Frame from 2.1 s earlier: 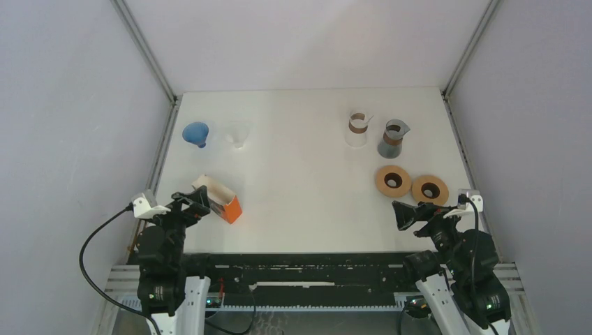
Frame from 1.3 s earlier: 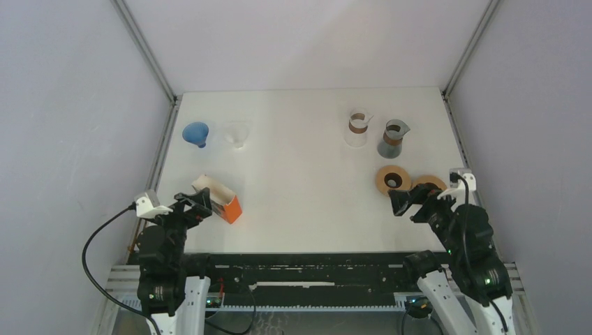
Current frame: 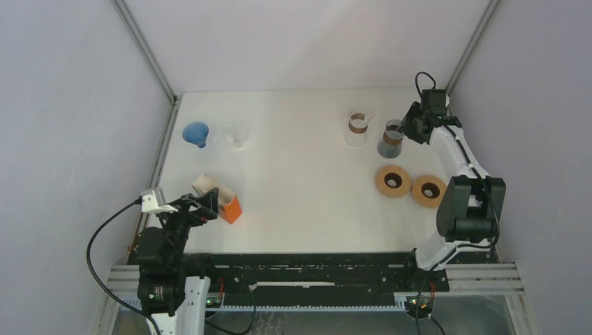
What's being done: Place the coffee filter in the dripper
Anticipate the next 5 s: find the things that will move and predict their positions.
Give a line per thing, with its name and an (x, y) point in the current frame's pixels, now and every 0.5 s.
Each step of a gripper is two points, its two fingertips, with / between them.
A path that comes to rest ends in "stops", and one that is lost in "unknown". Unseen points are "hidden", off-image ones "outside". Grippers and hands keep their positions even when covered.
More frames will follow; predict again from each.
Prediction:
grey glass carafe: (391, 140) (388, 142) (381, 144) (358, 165) (353, 175) stops
robot's left gripper: (192, 193)/(215, 187) (192, 192)/(215, 186) (192, 192)/(215, 186) (192, 192)/(215, 186) (193, 192)/(216, 187) (193, 192)/(216, 186) (198, 184)/(220, 177) (229, 180)/(249, 175) (249, 180)/(268, 178) (253, 180)/(272, 179) (256, 179)/(274, 177)
robot's right gripper: (401, 130)/(410, 136) (404, 134)/(404, 134) (406, 135)/(406, 135) (371, 154)/(371, 154) (364, 164)/(364, 164) (358, 161)/(364, 161) (355, 154)/(371, 156) (382, 171)/(396, 180) (394, 188)/(404, 201) (399, 186)/(404, 200) (398, 182)/(401, 194)

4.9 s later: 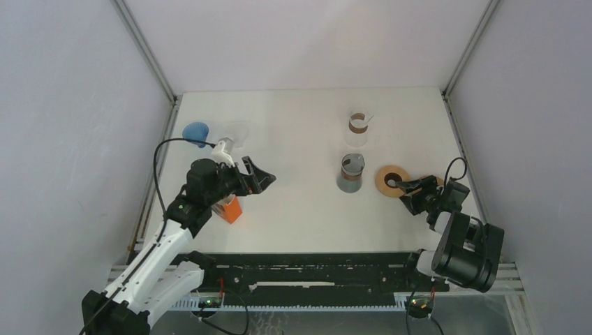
wooden ring holder: (393, 181) (391, 179) (395, 168) (393, 152) (363, 155) (355, 161) stops
robot's left gripper: (256, 178)/(274, 177) (258, 180)/(276, 178) (261, 171)/(278, 167) (266, 155)/(281, 150) (282, 155)/(297, 148) (302, 149)/(316, 141) (307, 154)/(321, 146) (308, 158)/(323, 150) (307, 160)/(323, 152) (304, 164)/(321, 158) (294, 161)/(313, 156)
robot's right gripper: (398, 182)/(402, 195) (394, 184)/(395, 187) (400, 175)/(400, 175) (398, 160)/(398, 160) (371, 161)/(371, 161) (361, 167)/(361, 167) (360, 164)/(360, 164) (357, 163)/(358, 164) (357, 165)/(360, 171) (360, 164)/(366, 171) (360, 160)/(369, 170)

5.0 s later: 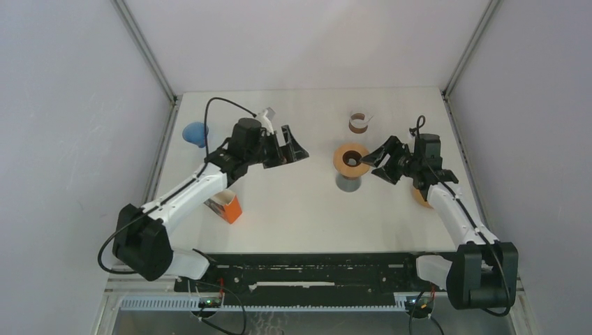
clear glass dripper: hidden hidden (237, 135) (237, 135) (237, 135) (257, 140) (283, 146) (311, 149) (339, 146) (350, 150) (352, 152)
robot's left gripper: (288, 159)/(307, 154) (228, 144)/(248, 132) (216, 151)/(232, 137) (221, 140)/(229, 133) (226, 139)/(228, 138) (229, 132)/(229, 132) (262, 141)/(262, 141) (300, 148)/(300, 148) (327, 143)/(327, 143) (341, 144)/(341, 144) (342, 146)/(342, 146)
robot's right gripper: (361, 159)/(372, 170) (372, 161)/(389, 168) (380, 168)/(399, 174) (383, 173)/(402, 179) (384, 174)/(404, 181) (383, 175)/(402, 181) (381, 173)/(399, 178) (371, 170)/(388, 174) (363, 160)/(378, 164) (360, 154)/(374, 158) (360, 151)/(371, 154)

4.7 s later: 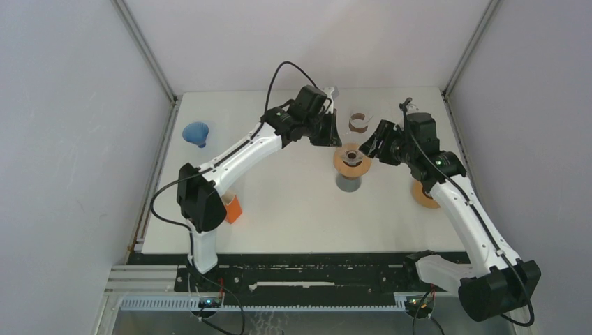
robot's left gripper: (341, 145)/(341, 145) (343, 147)/(343, 147) (343, 148)/(343, 148) (341, 148)/(341, 148) (339, 152)/(339, 152) (338, 153)/(338, 153) (339, 154)/(339, 154) (339, 153)/(339, 153) (331, 152)/(338, 153) (321, 137)/(340, 137) (262, 152)/(286, 147)
robot's right gripper: (360, 148)/(373, 152) (360, 152)/(370, 155) (359, 155)/(366, 157) (359, 154)/(359, 154) (358, 158)/(358, 158) (358, 159)/(358, 159) (358, 160)/(358, 160) (358, 160)/(358, 160) (356, 160)/(363, 162) (353, 149)/(370, 152) (363, 153)/(385, 154)

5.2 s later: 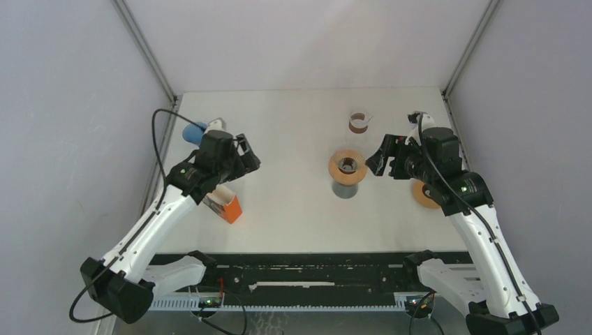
orange coffee filter box: (218, 200) (218, 200) (221, 199) (224, 195) (240, 178) (257, 162) (256, 164) stops
paper coffee filter: (214, 192) (214, 192) (218, 189) (221, 185) (237, 169) (253, 153) (253, 155) stops
robot's left gripper: (237, 169)/(258, 160) (218, 182)/(233, 170) (221, 183)/(231, 174) (227, 180)/(227, 179) (246, 147)/(246, 147) (261, 150)/(261, 150) (262, 159)/(265, 160) (254, 145)/(265, 147) (254, 149)/(258, 150) stops
robot's right gripper: (367, 161)/(389, 162) (373, 163)/(396, 163) (376, 165)/(399, 165) (378, 164)/(402, 164) (384, 166)/(408, 167) (386, 166)/(410, 168) (385, 165)/(409, 167) (384, 164)/(408, 165) stops

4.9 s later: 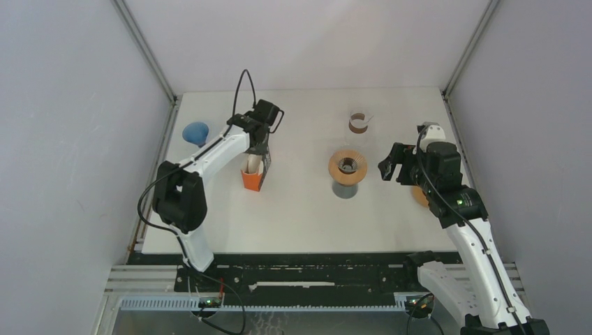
robot's left gripper: (251, 152)/(256, 153) (252, 156)/(258, 157) (251, 155)/(258, 157) (250, 153)/(257, 154) (249, 153)/(256, 154) (253, 154)/(256, 155) (253, 154)/(254, 154) (253, 153)/(253, 153) (249, 147)/(249, 147) (244, 147)/(244, 147) (240, 137)/(240, 137)
robot's right gripper: (381, 164)/(404, 166) (380, 164)/(403, 166) (380, 164)/(403, 166) (379, 164)/(402, 166) (379, 164)/(402, 166) (379, 164)/(401, 166) (379, 163)/(401, 166) (378, 163)/(401, 166) (377, 162)/(399, 164) (372, 163)/(394, 163) (361, 165)/(381, 161)

